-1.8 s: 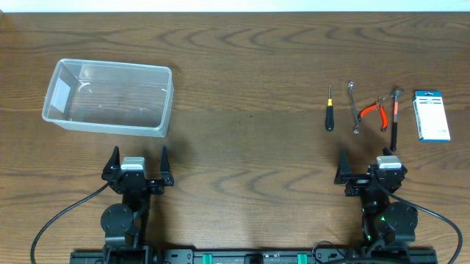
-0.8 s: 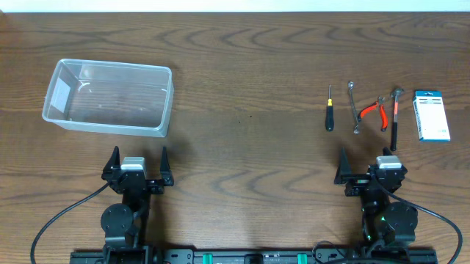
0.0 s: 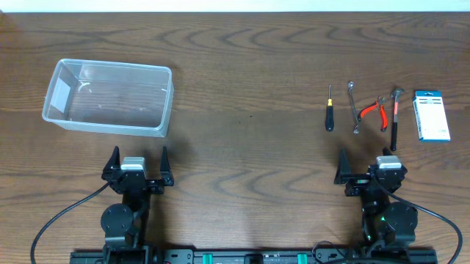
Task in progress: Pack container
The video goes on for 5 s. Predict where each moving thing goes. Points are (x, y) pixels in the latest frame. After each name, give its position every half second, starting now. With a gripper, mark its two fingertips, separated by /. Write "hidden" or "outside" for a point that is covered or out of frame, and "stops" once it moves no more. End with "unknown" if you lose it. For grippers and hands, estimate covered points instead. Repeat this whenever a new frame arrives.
robot's left gripper: (124, 148)/(163, 148) (128, 150)/(165, 148) (108, 106)/(151, 101) (90, 71)/(130, 64) (111, 82)/(148, 86) (137, 97)/(164, 99) (151, 102)/(179, 109) (163, 103)/(164, 103) (165, 102)/(168, 103) (161, 100)/(172, 103) (163, 98)/(171, 100)
robot's right gripper: (342, 149)/(382, 148) (334, 153)/(371, 150) (342, 141)/(382, 142) (345, 118)/(383, 122) (342, 113)/(379, 118) (343, 105)/(380, 111) (343, 106)/(380, 113) (342, 109)/(379, 116) stops

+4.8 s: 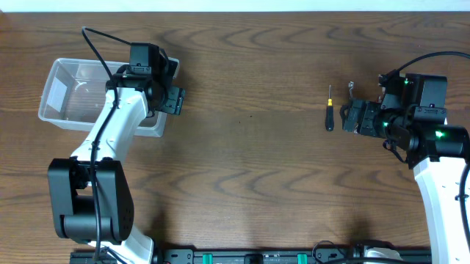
clear plastic container: (105, 98) (106, 97) (110, 95) (116, 97) (116, 97) (116, 97) (116, 97) (116, 97) (115, 95) stops
robot's left gripper: (156, 95)/(178, 101) (169, 104)/(169, 105) (170, 102)/(170, 102) (174, 104)/(174, 104) (159, 98)/(183, 103) (170, 108)/(181, 111) (175, 109)/(176, 109) (175, 111)/(175, 112) (173, 99)/(173, 99) (156, 92)/(184, 99) (162, 99)/(183, 104)

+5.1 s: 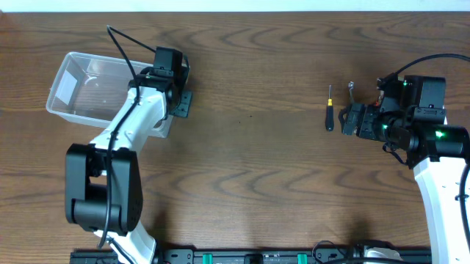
clear plastic container: (112, 95) (112, 95) (111, 94) (111, 94) (111, 94) (111, 94) (111, 94) (114, 94) (118, 93) (122, 90) (125, 87)
robot's left gripper: (167, 101)/(179, 105) (172, 102)/(173, 102) (167, 92)/(168, 92) (146, 81)/(169, 85) (64, 78)/(103, 73) (36, 88)/(73, 86) (38, 84)/(70, 84) (56, 89)/(75, 90) (56, 85)/(74, 86) (65, 88)/(65, 88) (61, 90)/(76, 90)
robot's right gripper: (341, 114)/(377, 121) (341, 114)/(377, 121) (341, 114)/(377, 121) (334, 112)/(367, 118) (274, 107)/(307, 102) (245, 123)/(276, 118) stops

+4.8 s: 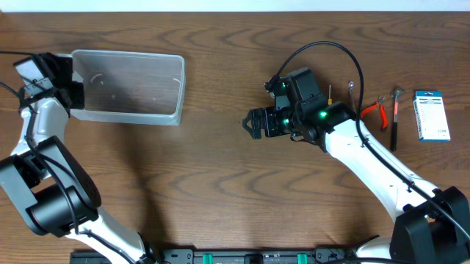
clear plastic container: (124, 87) (126, 87) (131, 96) (135, 103) (137, 101) (160, 103) (199, 106) (212, 98) (222, 96) (229, 104) (232, 106)
robot's left gripper: (61, 90)/(73, 91) (66, 90)/(75, 90) (66, 94)/(88, 93) (73, 97)/(90, 96) (69, 94)/(86, 92) (100, 97)/(116, 95) (144, 94)/(160, 95) (156, 94)/(172, 93) (153, 109)/(168, 104) (165, 112)/(181, 108) (164, 113)/(185, 107)
robot's right gripper: (244, 124)/(274, 119) (244, 124)/(274, 119) (244, 124)/(274, 120) (243, 125)/(273, 120) (243, 125)/(273, 120) (250, 124)/(281, 121) (346, 90)/(383, 103) (349, 100)/(386, 113) (347, 103)/(384, 115) stops

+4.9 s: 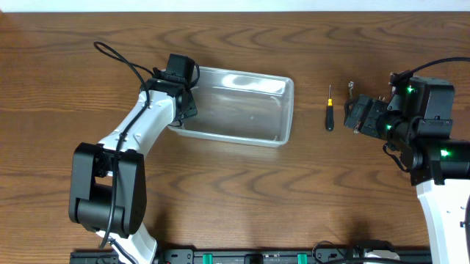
robot's left gripper: (164, 113)/(184, 108) (163, 107)/(185, 103) (154, 74)/(179, 80) (160, 78)/(182, 88) (145, 75)/(169, 82) (154, 81)/(177, 88) (154, 84)/(177, 91) (154, 87)/(177, 94) (154, 87)/(177, 94) (154, 84)/(177, 91) (154, 95)/(177, 102)
robot's right gripper: (347, 103)/(384, 115) (347, 103)/(384, 115) (346, 109)/(384, 121) (344, 115)/(381, 127) (324, 120)/(356, 132) (317, 111)/(343, 120) (313, 112)/(315, 113) (298, 101)/(298, 101) (288, 86)/(288, 86) (291, 82)/(292, 83) (296, 94)/(296, 94)

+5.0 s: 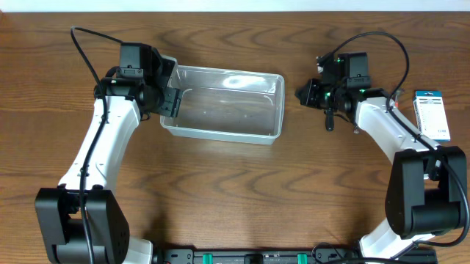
robot's left gripper: (154, 95)/(177, 102) (159, 110)/(181, 116) (156, 104)/(179, 109) (96, 66)/(124, 67) (33, 87)/(75, 79) stops
robot's right gripper: (296, 94)/(296, 94) (277, 85)/(278, 85) (280, 83)/(280, 83) (335, 88)/(337, 88) (394, 102)/(423, 114) (424, 108)/outside (429, 135)/(469, 147) (429, 134)/(467, 138) (426, 125)/(463, 126) (419, 105)/(454, 111) (420, 94)/(452, 110)

